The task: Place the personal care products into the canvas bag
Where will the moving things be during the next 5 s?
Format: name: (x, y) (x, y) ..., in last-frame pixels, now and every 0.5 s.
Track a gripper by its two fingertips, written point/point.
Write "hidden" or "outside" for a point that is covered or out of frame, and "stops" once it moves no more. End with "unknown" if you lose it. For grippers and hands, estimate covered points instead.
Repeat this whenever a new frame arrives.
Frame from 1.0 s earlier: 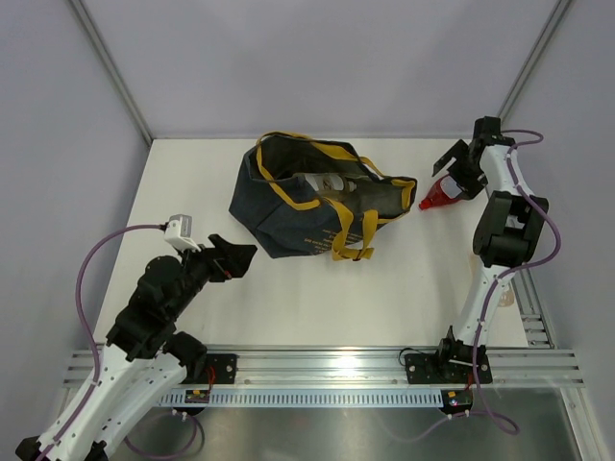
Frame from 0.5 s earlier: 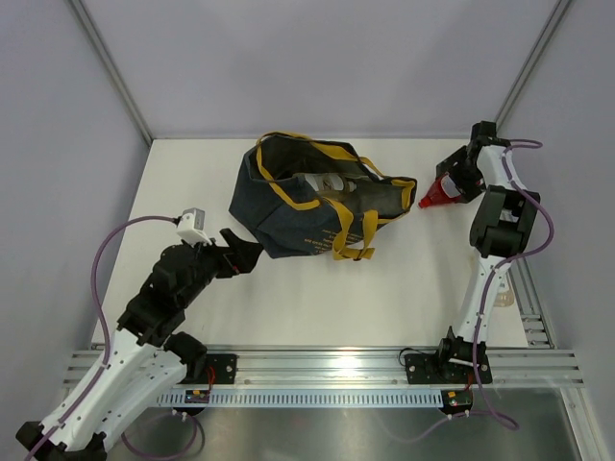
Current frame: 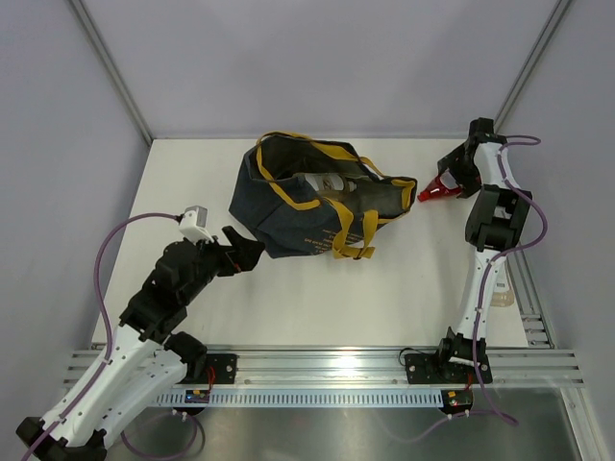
red bottle with white label: (444, 186) (445, 180) (439, 199) (428, 154) (349, 158) (338, 179) hidden hidden hidden hidden hidden
robot's right gripper: (441, 177)/(459, 198) (441, 181)/(446, 185) (434, 200)/(439, 206) (439, 147)/(443, 150) (348, 165)/(353, 159) (337, 187)/(343, 176) (337, 195)/(343, 166) (412, 154)/(437, 146) (460, 271)/(494, 266) (476, 270)/(511, 271) (464, 276)/(496, 282)

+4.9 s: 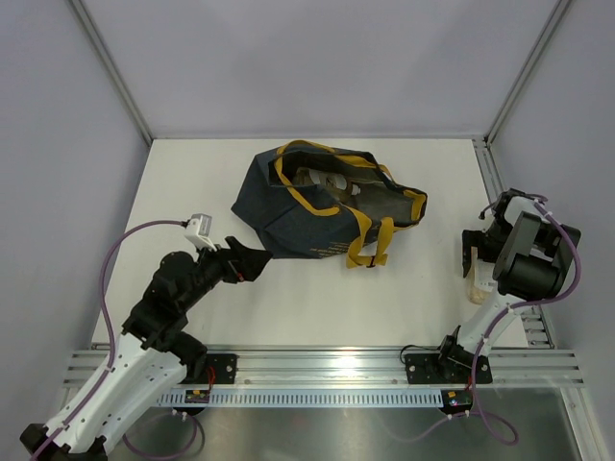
clear bottle of pale amber liquid: (486, 274) (481, 271) (472, 261) (464, 254) (455, 248) (458, 225) (452, 199) (399, 198) (345, 197) (338, 202) (340, 204)
robot's left gripper: (247, 252)/(270, 252) (248, 252)/(272, 252) (247, 250)/(271, 250) (251, 248)/(274, 249) (305, 261)/(325, 272) (315, 262)/(337, 275) (299, 255)/(324, 266) (278, 252)/(303, 259) (270, 254)/(296, 260) (262, 254)/(288, 259) (245, 251)/(274, 254)
robot's right gripper: (466, 276)/(498, 281) (461, 275)/(491, 282) (452, 256)/(476, 268) (449, 250)/(470, 263) (442, 249)/(460, 258) (442, 239)/(459, 246) (440, 202)/(459, 201) (364, 192)/(382, 172) (335, 215)/(347, 188) (322, 189)/(338, 158) (440, 166)/(482, 162)

